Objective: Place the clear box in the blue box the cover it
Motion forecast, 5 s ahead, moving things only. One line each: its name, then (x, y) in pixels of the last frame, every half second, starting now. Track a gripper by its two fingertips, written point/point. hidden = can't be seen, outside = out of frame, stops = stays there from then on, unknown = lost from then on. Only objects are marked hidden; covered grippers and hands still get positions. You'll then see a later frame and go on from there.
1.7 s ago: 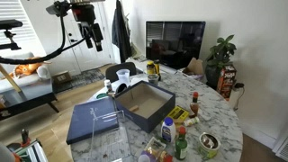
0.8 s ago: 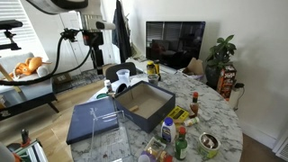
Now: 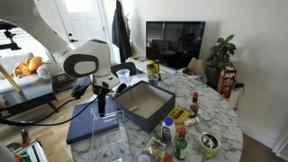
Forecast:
clear plastic box: (110, 141) (110, 141) (112, 139) (113, 137) (113, 128) (119, 101) (133, 89) (141, 91) (143, 95) (143, 100) (143, 101)
gripper: (103, 116)/(103, 105) (106, 123)/(105, 115) (106, 123)/(106, 120) (109, 121)/(108, 120) (104, 112)/(104, 112) (100, 85)/(100, 85) (115, 80)/(115, 80) (125, 82)/(124, 81) (125, 86)/(125, 85) (128, 90)/(127, 89) (127, 80)/(123, 76)

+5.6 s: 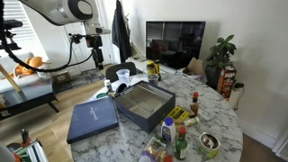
gripper: (102, 70)/(99, 68) (72, 85)/(68, 84) (73, 86)/(68, 85) (71, 103)/(67, 98) (69, 113)/(65, 108) (66, 116)/(60, 113) (67, 115)/(61, 112) (71, 113)/(63, 113) (77, 109)/(70, 112) (82, 106)/(76, 110) (84, 106)/(81, 109)

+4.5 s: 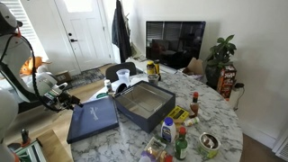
blue box lid: (93, 118) (93, 119) (92, 118) (91, 116) (91, 116) (91, 112) (90, 106) (90, 98) (90, 89) (96, 86) (114, 80)
gripper: (83, 106)/(77, 110) (84, 106)/(81, 109) (83, 104)/(81, 106) (82, 99)/(81, 100) (82, 98)/(81, 98) (82, 95)/(81, 95) (82, 85)/(81, 85) (79, 76)/(79, 77) (77, 66)/(76, 67) (80, 66)/(80, 67) (93, 63)/(93, 64)

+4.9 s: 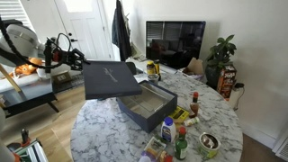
blue box lid: (111, 80) (131, 79) (140, 82) (142, 84) (144, 84) (145, 85) (145, 89) (146, 92) stops
gripper: (90, 63)/(90, 64) (109, 66)/(109, 67) (116, 72)/(116, 73) (118, 75)/(117, 76) (119, 75)/(119, 76) (120, 75)/(120, 77) (120, 77)/(119, 81) (120, 76)/(115, 86) (119, 76)/(113, 88) (124, 77)/(116, 87) (123, 75)/(113, 81)

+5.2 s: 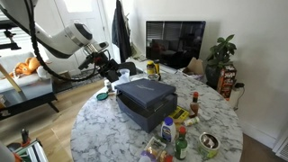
gripper: (121, 76)/(112, 81) (119, 74)/(113, 75) (118, 71)/(117, 69) (119, 76)/(120, 72) (128, 90)/(132, 83) (126, 95)/(133, 87) (127, 99)/(134, 89) (129, 99)/(135, 93) (130, 100)/(135, 94) (134, 98)/(134, 97) (134, 98)/(134, 98)

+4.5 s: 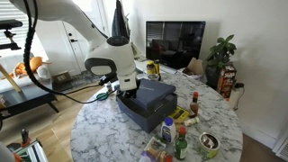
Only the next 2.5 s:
gripper: (134, 98)/(134, 97) (134, 98)/(134, 98) (138, 102)/(138, 102) (134, 107)/(134, 107) (131, 102)/(135, 96) (119, 77)/(123, 69)

